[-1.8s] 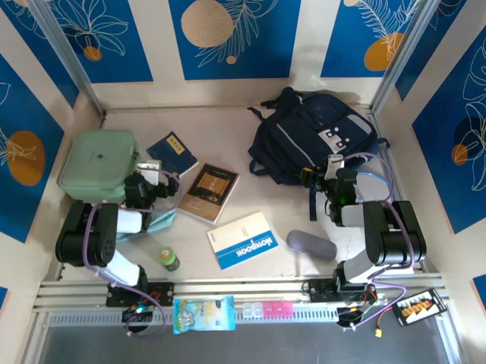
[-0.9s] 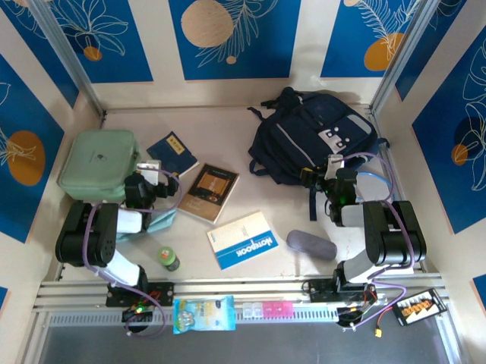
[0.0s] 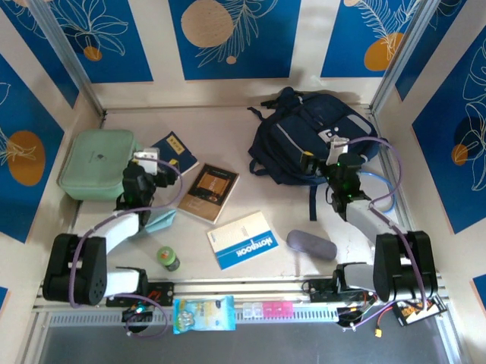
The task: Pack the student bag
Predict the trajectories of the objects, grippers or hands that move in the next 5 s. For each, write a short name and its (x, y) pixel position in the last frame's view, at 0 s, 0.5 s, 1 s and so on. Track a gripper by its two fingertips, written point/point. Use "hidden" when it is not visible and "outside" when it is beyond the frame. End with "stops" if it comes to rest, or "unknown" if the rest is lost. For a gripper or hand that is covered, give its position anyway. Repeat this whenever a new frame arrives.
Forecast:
navy backpack: (313, 138) (313, 138) (313, 138) (313, 138) (313, 138) (306, 140) (273, 147) (270, 147) (268, 146) stops
brown book: (208, 193) (208, 193) (208, 193) (208, 193) (208, 193) (208, 193) (207, 194) (203, 196) (199, 197) stops
robot's left gripper: (144, 159)/(171, 162) (189, 140)/(212, 137) (245, 154)/(262, 149) (251, 151)/(261, 148) (256, 153)/(263, 151) (252, 153)/(253, 153) (216, 162)/(216, 162) (190, 162)/(209, 157) (206, 173)/(226, 165) (215, 171)/(234, 163) (210, 162)/(232, 156)
robot's right gripper: (308, 154)/(334, 154) (298, 143)/(321, 149) (301, 140)/(321, 152) (303, 148)/(323, 159) (299, 152)/(320, 162) (291, 156)/(312, 166) (265, 162)/(285, 169) (295, 150)/(314, 162) (298, 161)/(313, 176) (298, 164)/(303, 170) (298, 168)/(298, 168)

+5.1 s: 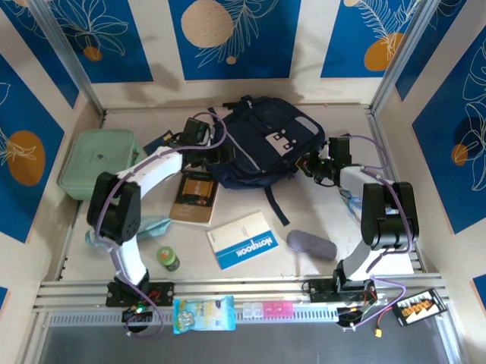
navy backpack: (266, 143) (253, 141) (250, 140) (248, 139) (248, 138) (248, 138) (248, 137) (248, 137) (248, 137) stops
robot's left gripper: (207, 160)/(230, 156) (240, 175)/(261, 182) (263, 170)/(273, 171) (263, 163)/(268, 163) (257, 164)/(263, 164) (257, 155)/(263, 155) (258, 153)/(262, 153) (258, 151)/(263, 151) (260, 151)/(260, 151) (242, 168)/(242, 168) (237, 175)/(240, 175)
robot's right gripper: (297, 164)/(297, 165) (282, 158)/(282, 158) (276, 149)/(277, 149) (274, 144)/(274, 144) (273, 140)/(273, 141) (272, 138)/(272, 138) (272, 138)/(272, 138) (272, 138)/(272, 138) (272, 138)/(272, 138) (279, 144)/(279, 144) (280, 148)/(280, 149)

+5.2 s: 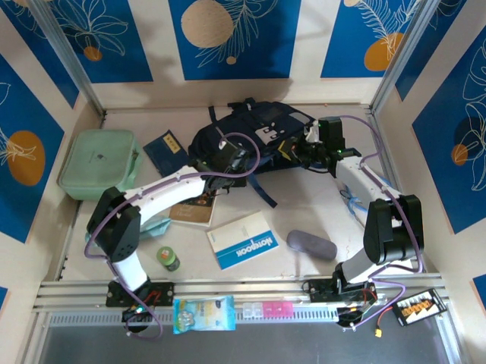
navy backpack: (251, 140) (251, 140) (254, 140) (256, 140) (258, 140) (257, 139) (255, 139) (255, 139) (256, 139) (261, 140) (268, 142)
robot's left gripper: (236, 176)/(241, 176) (239, 180)/(239, 180) (234, 184)/(235, 184) (247, 184)/(256, 185) (250, 182)/(256, 182) (247, 177)/(253, 177) (247, 175)/(248, 175) (243, 176)/(249, 176) (243, 174)/(244, 174) (241, 182)/(241, 182) (245, 185)/(245, 185)
robot's right gripper: (280, 149)/(280, 149) (280, 150)/(280, 150) (294, 151)/(294, 151) (292, 150)/(292, 150) (291, 149)/(291, 149) (289, 149)/(290, 150) (288, 149)/(288, 149) (287, 149)/(288, 150) (287, 149)/(288, 150) (301, 154)/(301, 155) (310, 150)/(318, 160)

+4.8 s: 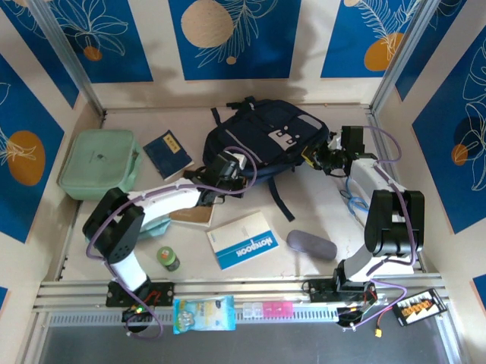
navy backpack: (265, 142) (273, 143) (278, 144) (278, 144) (280, 143) (282, 145) (282, 152) (286, 153) (287, 154) (287, 154) (279, 150)
robot's left gripper: (242, 184)/(242, 184) (260, 182)/(260, 182) (273, 186)/(273, 186) (270, 188)/(270, 188) (249, 182)/(249, 182) (246, 178)/(246, 178) (267, 195)/(267, 195) (285, 195)/(285, 195) (287, 197)/(287, 197) (273, 199)/(273, 199) (247, 189)/(247, 189)
robot's right gripper: (304, 154)/(306, 157) (313, 156)/(321, 168) (290, 171)/(297, 185) (282, 171)/(285, 177) (290, 177)/(290, 178) (295, 164)/(296, 165) (313, 157)/(321, 168) (311, 178)/(318, 194) (300, 184)/(306, 199) (306, 191)/(307, 194) (306, 185)/(308, 187)

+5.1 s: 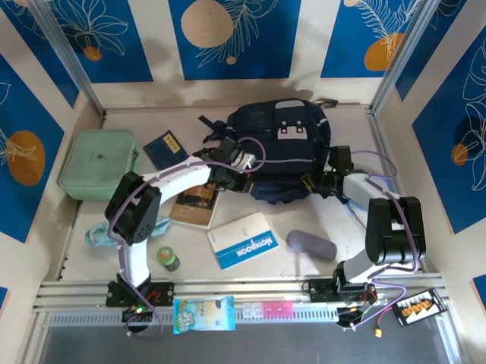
robot's left gripper: (248, 189)/(248, 189) (273, 194)/(273, 194) (276, 193)/(276, 193) (271, 194)/(271, 194) (246, 179)/(246, 179) (237, 161)/(237, 161) (234, 149)/(236, 151) (203, 153)/(223, 158) (167, 191)/(193, 186) (172, 196)/(190, 189) (179, 197)/(191, 192)
robot's right gripper: (306, 181)/(308, 184) (329, 159)/(335, 173) (302, 184)/(310, 201) (293, 192)/(296, 197) (299, 188)/(302, 191) (299, 186)/(301, 189) (283, 181)/(288, 188) (276, 168)/(288, 177) (216, 189)/(227, 191) (213, 196)/(222, 197) (216, 199)/(223, 200)

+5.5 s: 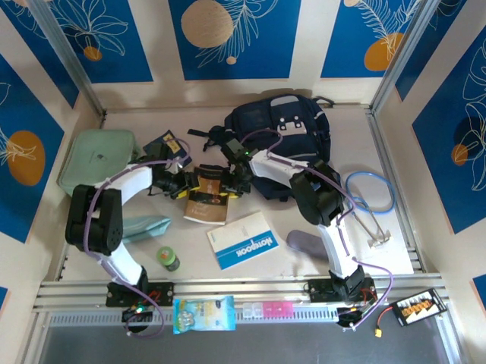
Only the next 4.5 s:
brown book: (209, 196) (212, 194) (210, 193) (208, 178) (209, 150) (216, 139) (219, 135) (223, 131) (251, 129) (297, 131)
robot's left gripper: (190, 193)/(199, 188) (196, 188)/(204, 184) (201, 195)/(207, 192) (199, 184)/(201, 183) (200, 153)/(202, 151) (212, 138)/(213, 136) (217, 131)/(218, 129) (217, 130)/(217, 128) (216, 146)/(223, 133) (244, 142)/(265, 146)
robot's right gripper: (223, 195)/(230, 197) (224, 195)/(230, 197) (226, 195)/(230, 196) (228, 192)/(237, 195) (240, 164)/(251, 175) (238, 145)/(242, 164) (236, 134)/(237, 153) (237, 132)/(236, 140) (250, 141)/(251, 144) (321, 147)/(323, 149)

